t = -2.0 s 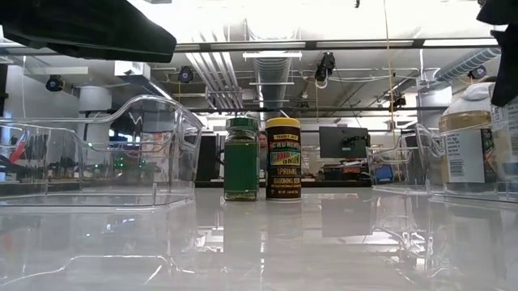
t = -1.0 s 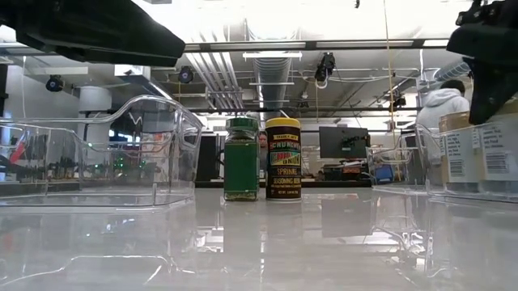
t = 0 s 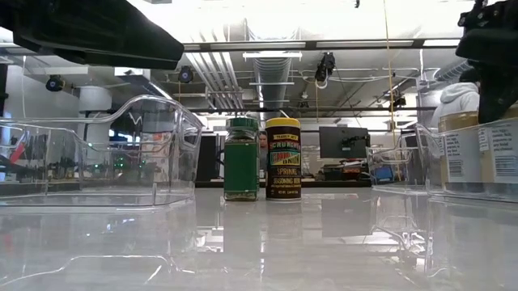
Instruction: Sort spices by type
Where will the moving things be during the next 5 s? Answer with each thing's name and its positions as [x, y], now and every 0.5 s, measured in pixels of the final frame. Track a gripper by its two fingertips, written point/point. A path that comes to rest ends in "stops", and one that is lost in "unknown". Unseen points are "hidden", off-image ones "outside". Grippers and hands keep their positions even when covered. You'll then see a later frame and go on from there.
chili onion can with yellow lid: [283, 159] [283, 159] [283, 159] [283, 159] [283, 159] [283, 159] [283, 159] [277, 158] [249, 150] [222, 141] [172, 141]
robot's left gripper: [177, 66]/[181, 58] [177, 66]/[181, 58] [177, 68]/[178, 59] [180, 65]/[178, 50] [145, 7]/outside outside [132, 47]/[97, 10] [147, 54]/[125, 27] [153, 39]/[134, 14] outside outside
robot's right gripper: [493, 123]/outside [487, 94]/outside [451, 40]/[480, 52] outside/[391, 28] [315, 83]/[326, 85] [292, 128]/[308, 123] [272, 148]/[290, 146] [270, 146]/[283, 146] [277, 95]/[288, 105] [205, 114]/[225, 127] [113, 118]/[152, 126]

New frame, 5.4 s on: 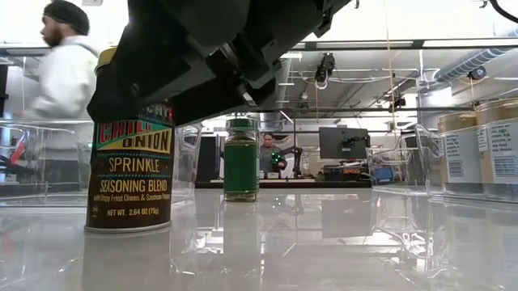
chili onion can with yellow lid: [133, 140] [133, 140] [133, 140] [133, 140] [133, 140] [134, 140] [135, 141] [144, 120] [158, 57] [160, 6] [145, 30]
robot's left gripper: outside [132, 3]/outside [163, 44]/outside [180, 88]/[162, 65] [175, 85]/[159, 57] [172, 93]/[159, 66] [169, 98]/[158, 79] [170, 93]/[160, 77] [188, 2]/outside outside outside
robot's right gripper: [104, 116]/[154, 126] [132, 48]/[187, 81] [160, 35]/[206, 71] [164, 24]/[209, 66] [171, 31]/[214, 71] [171, 30]/[214, 72] [171, 30]/[214, 72] [171, 30]/[214, 72] outside/[239, 17] outside outside

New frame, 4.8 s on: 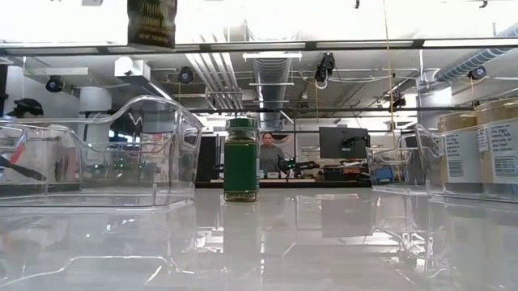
chili onion can with yellow lid: [154, 3] [132, 70] [142, 109] [153, 142] [164, 147] [176, 152] [178, 153] [175, 154] [173, 154] [172, 154] [169, 155]
robot's left gripper: outside [143, 41]/[149, 39] [153, 105]/[156, 106] [167, 119]/[168, 117] [177, 125]/[180, 121] [183, 135]/[187, 132] [182, 134]/[187, 131] [182, 134]/[187, 131] [182, 133]/[188, 129] [164, 120]/[167, 121] [142, 70]/[135, 57]

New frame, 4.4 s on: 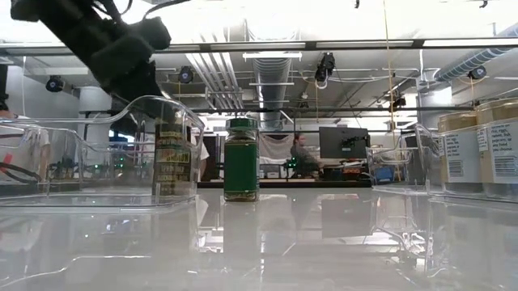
chili onion can with yellow lid: [172, 154] [169, 155] [166, 155] [160, 155] [150, 156] stops
clear plastic bin: [100, 158] [100, 158] [100, 158] [96, 159] [89, 159] stops
robot's left gripper: [172, 123]/[176, 123] [146, 77]/[141, 68] [95, 95]/[82, 83] [24, 139]/[7, 142] [6, 149]/outside [71, 84]/[57, 68] outside outside outside stops
robot's right gripper: outside outside outside/[277, 3] outside/[278, 9] outside/[277, 10] outside/[277, 11] outside/[279, 12] outside/[278, 13] outside/[276, 13] outside/[283, 30] outside/[283, 30]

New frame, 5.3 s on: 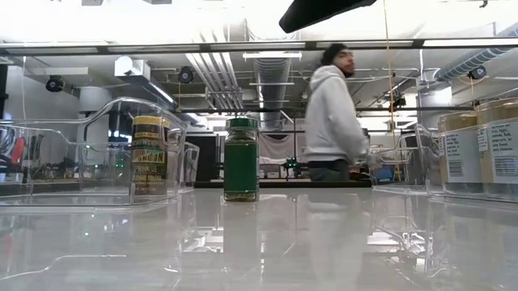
chili onion can with yellow lid: hidden hidden hidden hidden hidden hidden [20, 4] [32, 40] [32, 67] [23, 83] [17, 97]
robot's left gripper: outside outside outside outside outside outside outside [38, 0]/outside outside [49, 26]/outside [53, 72]/outside
robot's right gripper: outside/[283, 30] outside/[281, 31] outside/[282, 31] outside/[282, 31] outside/[281, 31] [270, 2]/[279, 33] [272, 8]/[281, 36] [277, 19]/[284, 42] [296, 41]/[296, 54] stops

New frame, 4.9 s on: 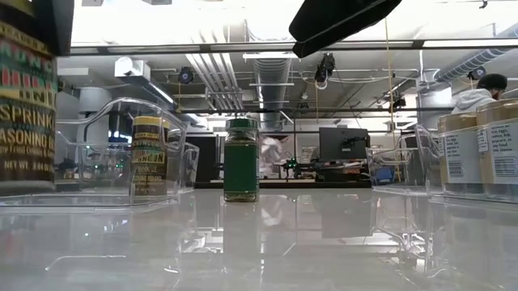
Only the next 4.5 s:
chili onion can with yellow lid: [16, 95] [19, 105] [19, 126] hidden hidden hidden [0, 69] [2, 121] [2, 136] [2, 142]
robot's left gripper: [55, 64]/outside [60, 78]/outside [68, 81]/outside [16, 62]/outside outside outside outside outside outside outside
robot's right gripper: [293, 39]/[297, 55] [294, 39]/[297, 55] [295, 43]/[298, 57] [298, 47]/[299, 60] [302, 50]/[301, 64] [303, 52]/[302, 64] [301, 52]/[301, 65] [302, 54]/[301, 66] [302, 57]/[303, 69] [290, 46]/[293, 62]

